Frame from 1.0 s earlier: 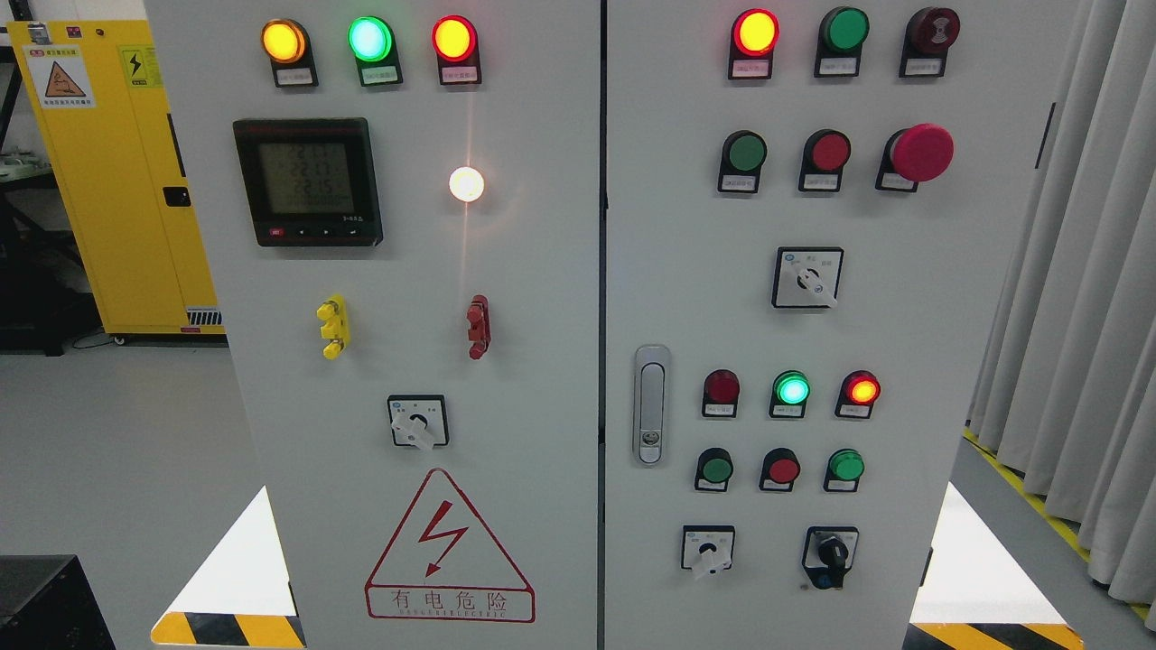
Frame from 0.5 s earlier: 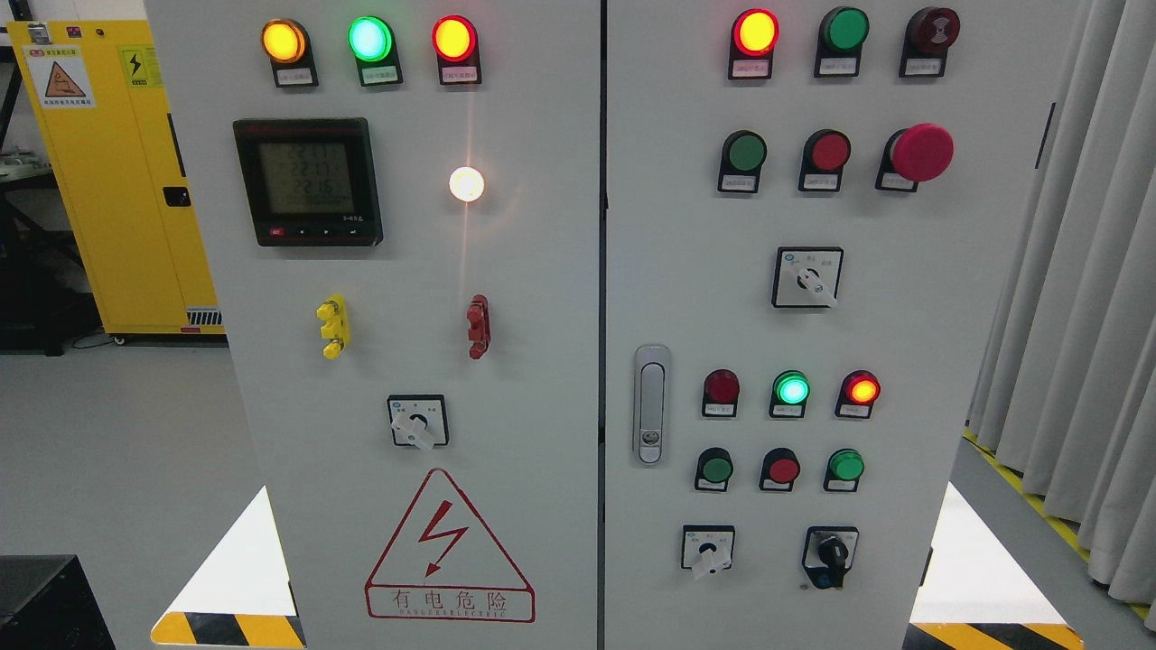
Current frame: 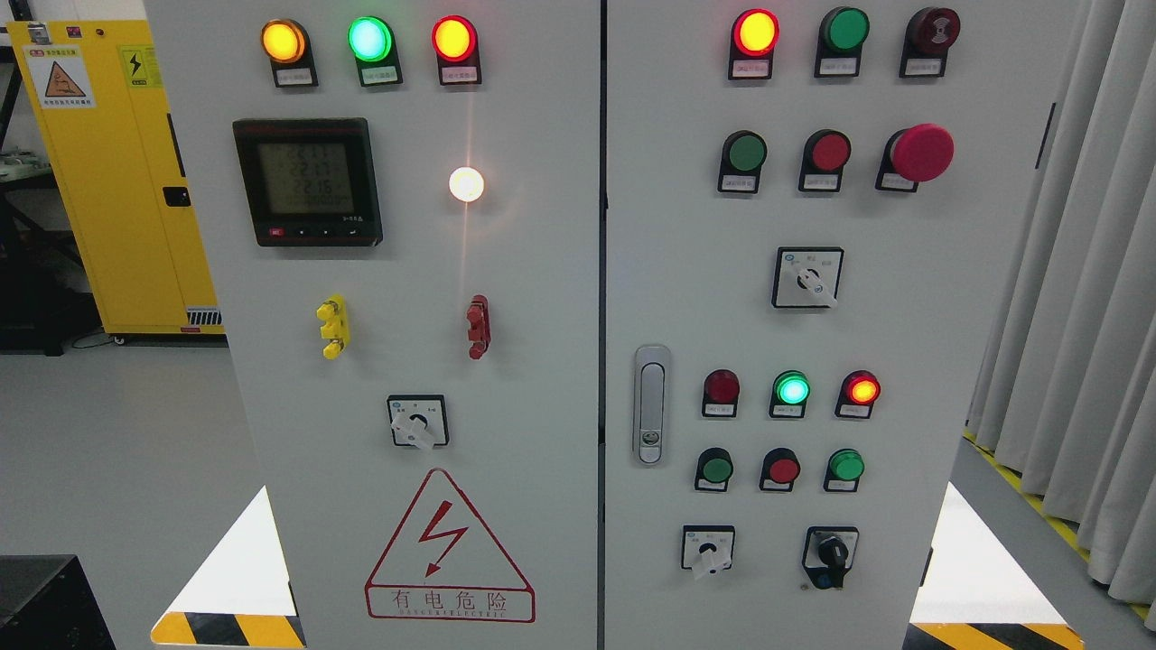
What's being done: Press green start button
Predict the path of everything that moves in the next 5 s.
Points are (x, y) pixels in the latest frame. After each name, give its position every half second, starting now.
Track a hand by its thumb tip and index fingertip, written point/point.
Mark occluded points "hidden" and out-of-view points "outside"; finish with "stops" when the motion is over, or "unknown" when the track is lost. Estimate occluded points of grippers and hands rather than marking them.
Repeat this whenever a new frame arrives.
robot hand: outside (681, 648)/(687, 627) (691, 643)/(693, 565) (705, 602)/(715, 507) (720, 566)/(727, 477) (718, 560)/(724, 474) (715, 556)/(721, 473) (711, 555)/(715, 471) (706, 553)/(710, 470) (707, 552)/(712, 471) (716, 554)/(723, 473)

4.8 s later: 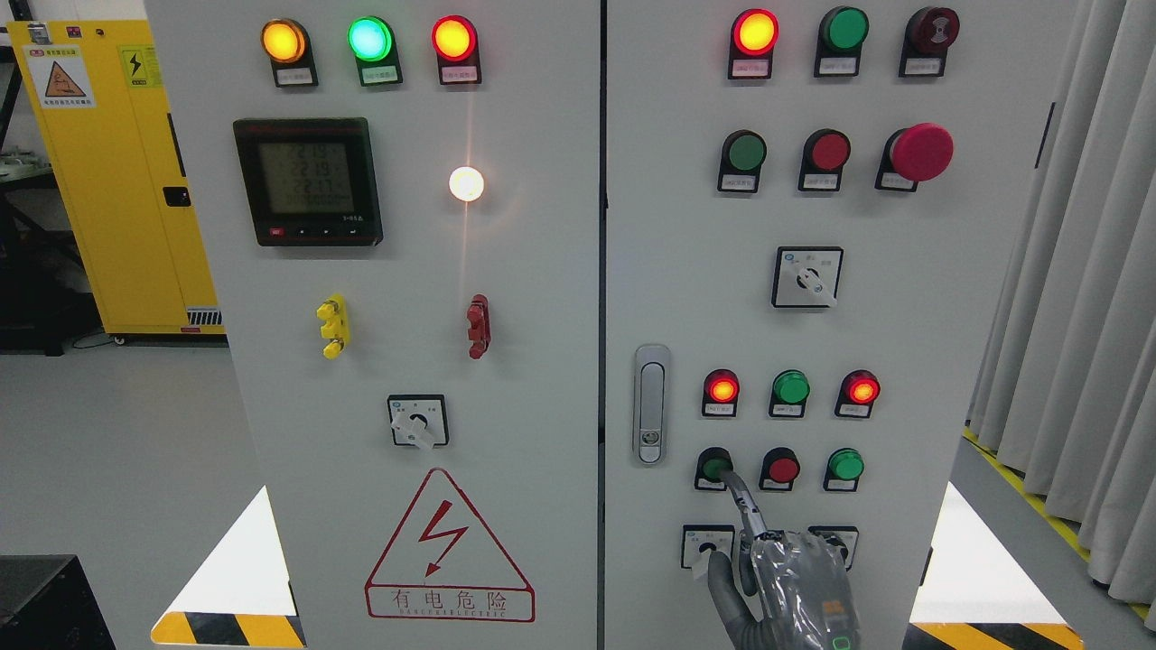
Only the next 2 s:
robot hand: (717, 552)/(724, 473) (714, 557)/(719, 473) (714, 564)/(721, 476) (725, 606)/(750, 514) (754, 625)/(767, 553)

